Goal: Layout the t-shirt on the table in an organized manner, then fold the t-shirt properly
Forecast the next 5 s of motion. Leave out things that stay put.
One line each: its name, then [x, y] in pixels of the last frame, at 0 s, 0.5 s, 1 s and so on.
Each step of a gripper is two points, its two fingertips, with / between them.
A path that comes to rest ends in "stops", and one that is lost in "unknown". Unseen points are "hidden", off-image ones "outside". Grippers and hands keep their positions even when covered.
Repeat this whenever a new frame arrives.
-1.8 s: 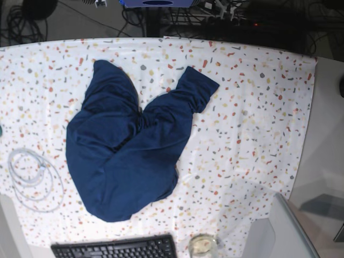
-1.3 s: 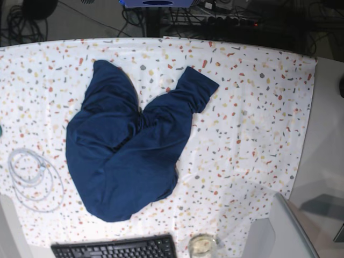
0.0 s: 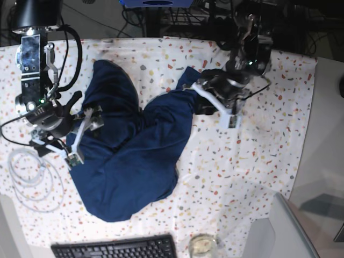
navy blue t-shirt: [129, 145] [130, 146] [137, 141] [138, 139] [138, 139] [138, 139] [139, 141] [129, 146] [119, 147] [112, 150] [111, 144]
robot's left gripper: [205, 114]/[199, 114] [205, 103]/[205, 103] [253, 91]/[253, 91] [245, 98]/[245, 98] [232, 96]/[232, 96] [262, 93]/[237, 99] [248, 94]/[236, 97] [238, 197]/[236, 198] outside [33, 248]/[30, 246] [28, 104]/[26, 101]
robot's right gripper: [97, 136]/[65, 150] [99, 100]/[73, 110] [63, 89]/[38, 97] [83, 146]/[55, 160] [84, 150]/[59, 163] [77, 119]/[52, 131] [77, 115]/[52, 127] [70, 93]/[46, 106] [63, 92]/[38, 104] [29, 114]/[3, 119] [1, 95]/outside

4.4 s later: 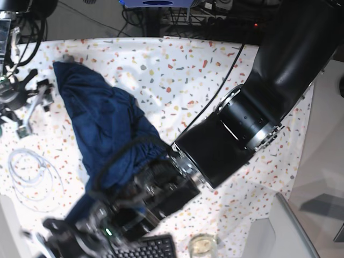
navy blue t-shirt: [112, 150] [112, 146] [109, 138] [108, 135] [108, 134] [104, 134] [93, 134] [89, 134] [90, 134] [92, 134] [96, 134]
robot's left gripper: outside [25, 129]/[23, 127] [27, 98]/[25, 96] [88, 94]/[65, 67] [209, 106]/[179, 105] [219, 115]/[219, 115] [219, 115]/[219, 115] [190, 107]/[189, 107] [245, 101]/[240, 103] [265, 103]/[245, 111] [294, 122]/[275, 133]
robot's right gripper: [46, 113]/[19, 122] [3, 95]/outside outside [34, 152]/[10, 158] [83, 148]/[60, 159] [60, 147]/[59, 148] [4, 142]/[4, 142] outside [71, 103]/[54, 115] [103, 82]/[92, 92] [167, 108]/[162, 116]

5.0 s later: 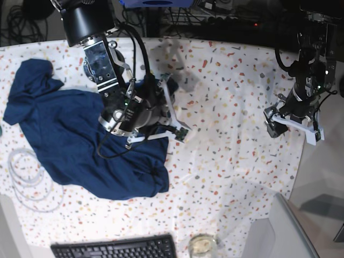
navy blue t-shirt: [96, 134] [99, 132] [100, 134] [108, 133] [123, 127] [121, 121] [121, 121] [121, 122] [119, 123] [120, 124] [120, 140]
robot's left gripper: [294, 122]/[275, 133] [222, 111]/[199, 109] [169, 96]/[147, 86] [234, 98]/[223, 98] [263, 77]/[237, 82] [215, 111]/[188, 115] [202, 113]/[181, 123] [204, 143]/[204, 143] [204, 119]/[189, 128] [196, 107]/[183, 115] [202, 170]/[201, 170]
robot's right gripper: [167, 108]/[162, 116] [59, 137]/[35, 149] [46, 107]/[26, 113] [41, 110]/[39, 111] [55, 95]/[53, 97] [57, 84]/[55, 85] [57, 84]/[55, 85] [50, 95]/[49, 96] [45, 100]/[43, 101] [45, 101]/[43, 102] [47, 112]/[45, 113]

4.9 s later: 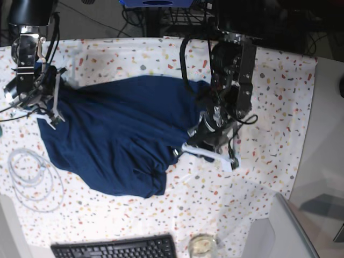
navy blue t-shirt: [121, 129] [118, 185] [78, 228] [114, 149] [122, 141] [118, 140] [118, 139] [132, 135] [146, 130] [154, 128] [154, 127]
robot's left gripper: [201, 148]/[200, 149] outside outside [218, 119]/[217, 119] [231, 95]/[230, 96] [270, 79]/[254, 89] [205, 149]/[205, 149] [221, 124]/[220, 124] [268, 118]/[268, 118] [263, 132]/[263, 132] [277, 121]/[277, 121]
robot's right gripper: [48, 99]/[46, 100] [20, 197]/[18, 198] outside [62, 93]/[60, 94] [63, 77]/[61, 78] [25, 104]/[2, 107] [24, 93]/[9, 94] [15, 97]/[12, 97] [27, 104]/[25, 104] [34, 102]/[32, 102] [53, 132]/[50, 134]

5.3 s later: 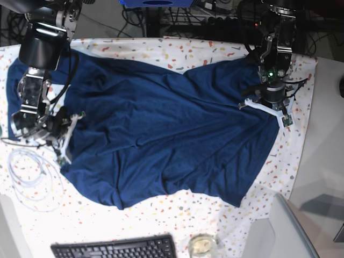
robot's left gripper: [276, 114]/[276, 114] [277, 112]/[276, 112] [276, 112]/[276, 112] [278, 96]/[278, 96] [280, 71]/[280, 71] [294, 71]/[282, 77] [274, 75]/[263, 79] [271, 66]/[271, 66] [285, 65]/[271, 75] [270, 66]/[263, 71] [273, 68]/[263, 76]
robot's right gripper: [70, 136]/[68, 137] [91, 116]/[89, 117] [62, 114]/[60, 115] [56, 120]/[54, 121] [57, 147]/[55, 148] [50, 140]/[48, 140] [50, 133]/[47, 134] stops

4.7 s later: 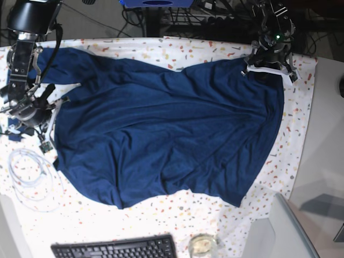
robot's left gripper: [274, 67]/[263, 75] [273, 70]/[262, 79] [270, 71]/[260, 80] [282, 64]/[272, 73] [277, 71]/[267, 81] [269, 73]/[262, 80] [275, 72]/[268, 79] [272, 69]/[263, 77] [269, 71]/[267, 73] [276, 67]/[269, 75] [272, 74]/[262, 83]

